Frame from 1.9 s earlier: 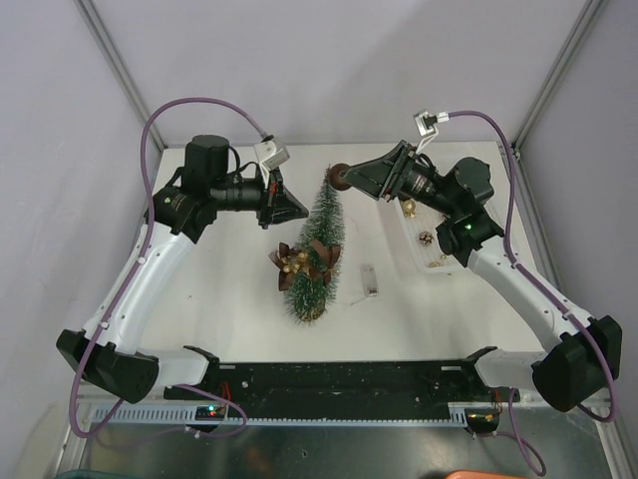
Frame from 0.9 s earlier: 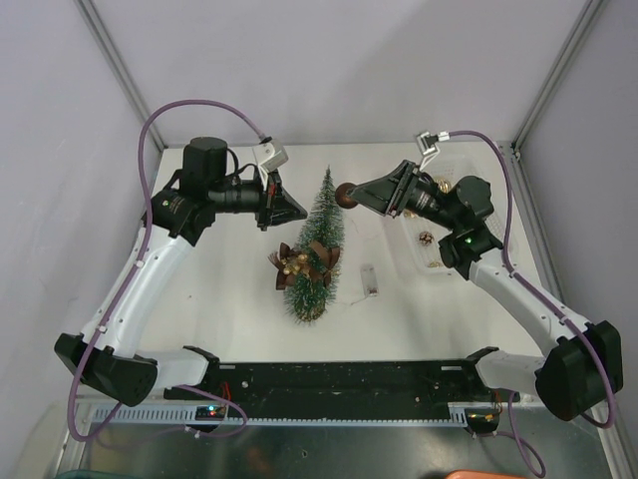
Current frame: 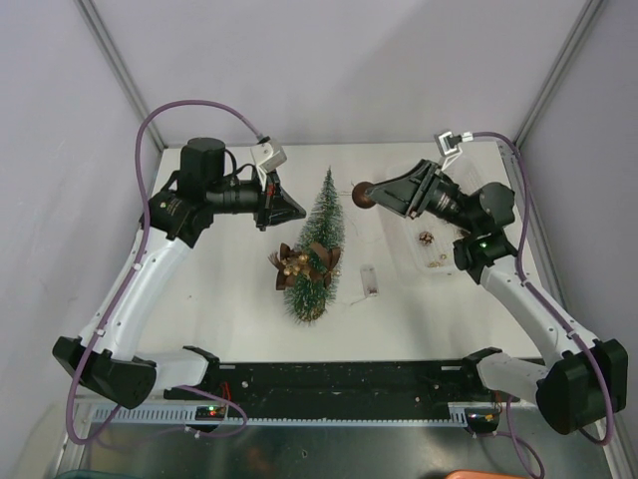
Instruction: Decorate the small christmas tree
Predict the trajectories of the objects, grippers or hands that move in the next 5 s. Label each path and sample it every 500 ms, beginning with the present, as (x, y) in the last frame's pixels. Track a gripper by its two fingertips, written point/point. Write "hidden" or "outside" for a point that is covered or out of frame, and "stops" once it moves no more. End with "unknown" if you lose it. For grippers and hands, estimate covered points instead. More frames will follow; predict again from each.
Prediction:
brown ball ornament: (364, 195) (371, 181) (365, 169) (357, 158) (347, 152) (340, 154) (341, 155) (341, 156) (343, 157) (346, 156) (349, 155)
robot's left gripper: (306, 213)/(306, 213) (306, 212)/(306, 212) (303, 200)/(311, 219) (310, 198)/(315, 212) (315, 208)/(316, 210) stops
robot's right gripper: (365, 190)/(365, 188) (373, 177)/(371, 175) (364, 179)/(363, 177) (359, 149)/(359, 146) (348, 145)/(349, 141) (341, 149)/(343, 145) (341, 152)/(344, 147) (342, 153)/(344, 148) (344, 156)/(347, 150) (344, 162)/(347, 155) (349, 152)/(352, 145)

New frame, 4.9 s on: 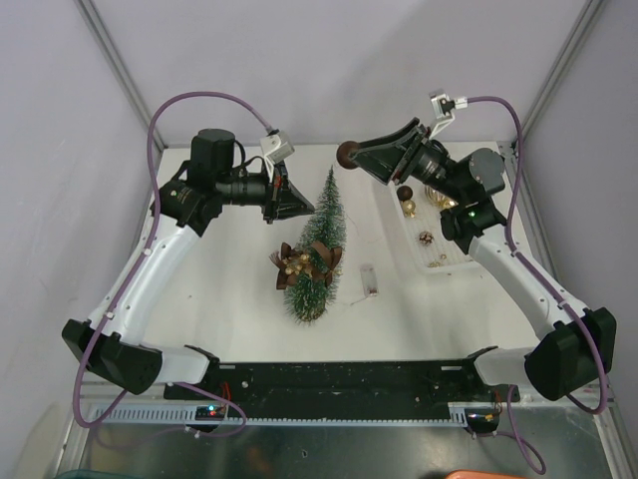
brown ball ornament: (349, 155) (345, 156) (342, 157) (341, 158) (340, 158) (334, 162) (330, 165) (327, 172) (320, 187) (310, 201) (292, 193)
robot's left gripper: (315, 209)/(315, 209) (315, 209)/(315, 209) (315, 209)/(315, 209) (315, 209)/(315, 209) (315, 209)/(315, 209) (315, 209)/(315, 209) (315, 210)/(315, 210) (315, 210)/(315, 210) (314, 210)/(314, 210) (310, 210)/(310, 210) (298, 218)/(298, 218)
robot's right gripper: (349, 152)/(352, 146) (345, 150)/(349, 144) (341, 153)/(345, 147) (340, 155)/(344, 150) (340, 155)/(344, 149) (333, 160)/(336, 154) (331, 160)/(334, 155) (324, 170)/(327, 164) (325, 174)/(331, 164) (332, 180)/(337, 168) (338, 188)/(346, 174)

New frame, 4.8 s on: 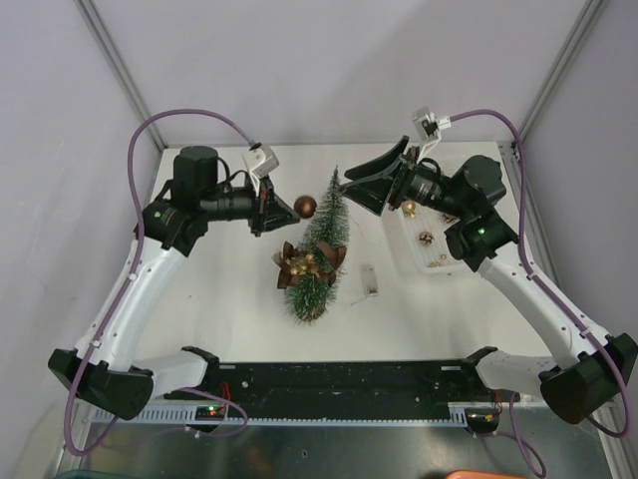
brown ball ornament: (305, 207) (269, 172) (255, 138) (245, 140) (252, 139) stops
robot's left gripper: (300, 217)/(300, 217) (295, 218)/(295, 218) (281, 206)/(291, 219) (267, 202)/(282, 215) (268, 213)/(282, 224) (268, 215)/(283, 226) stops
robot's right gripper: (339, 187)/(345, 172) (340, 190)/(348, 176) (372, 179)/(386, 168) (439, 186)/(464, 196) (451, 209)/(472, 218) (447, 200)/(465, 206) (442, 217)/(467, 225) (449, 200)/(476, 212) (448, 209)/(473, 220) (460, 211)/(483, 223) (461, 221)/(479, 230)

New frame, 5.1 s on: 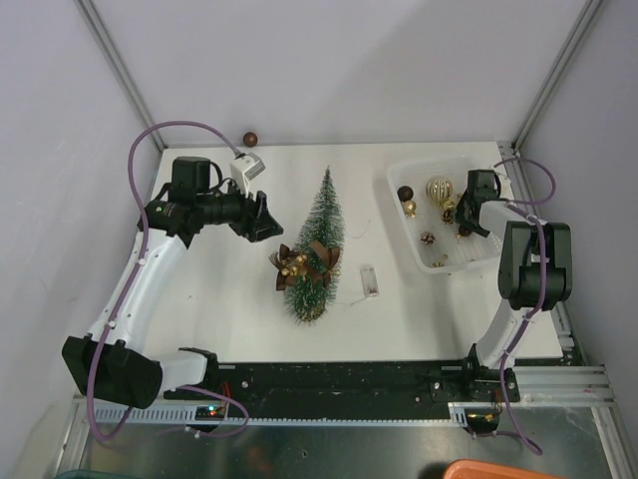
frosted pine cone ornament: hidden hidden hidden (443, 198) (399, 233) (387, 239) (410, 226) (400, 184) (367, 159) (354, 160) (351, 163)
robot's left gripper: (269, 217)/(282, 229) (269, 218)/(282, 230) (269, 219)/(282, 231) (272, 219)/(285, 232) (278, 213)/(288, 228) (286, 201)/(293, 216) (298, 206)/(302, 218) (306, 212)/(309, 225) (313, 221)/(313, 223) stops
robot's right gripper: (462, 221)/(479, 230) (464, 219)/(475, 225) (457, 209)/(466, 214) (435, 202)/(446, 205) (397, 239)/(401, 234) (387, 243)/(391, 239) (413, 234)/(417, 231) (393, 182)/(394, 182) (370, 159)/(371, 156) (357, 164)/(357, 161) (354, 167)/(354, 164)

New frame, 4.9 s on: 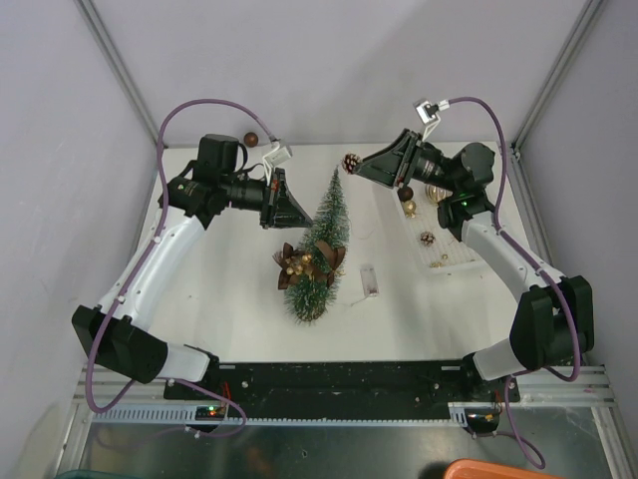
frosted pine cone ornament: (351, 164) (352, 161) (354, 157) (353, 157) (350, 159) (349, 162) (350, 166) (350, 169) (351, 172) (358, 176) (353, 187)
robot's right gripper: (354, 167)/(354, 164) (354, 167)/(354, 163) (358, 158)/(359, 155) (355, 161)/(356, 158) (352, 163)/(353, 160) (350, 167)/(351, 163) (350, 171)/(351, 168) (352, 173)/(353, 169) (355, 174)/(357, 170) (360, 180)/(362, 175) (358, 190)/(361, 182)

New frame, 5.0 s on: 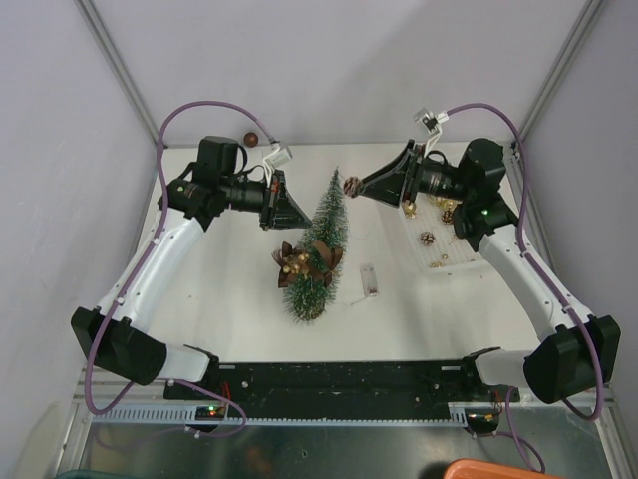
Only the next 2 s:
frosted pine cone ornament: (353, 187) (353, 192) (343, 189) stops
robot's left gripper: (312, 224)/(312, 224) (312, 224)/(312, 224) (307, 221)/(307, 221) (292, 211)/(300, 229) (251, 192)/(272, 215)
robot's right gripper: (358, 188)/(361, 181) (354, 196)/(358, 187) (378, 186)/(387, 173) (386, 187)/(399, 175) (400, 192)/(422, 185)

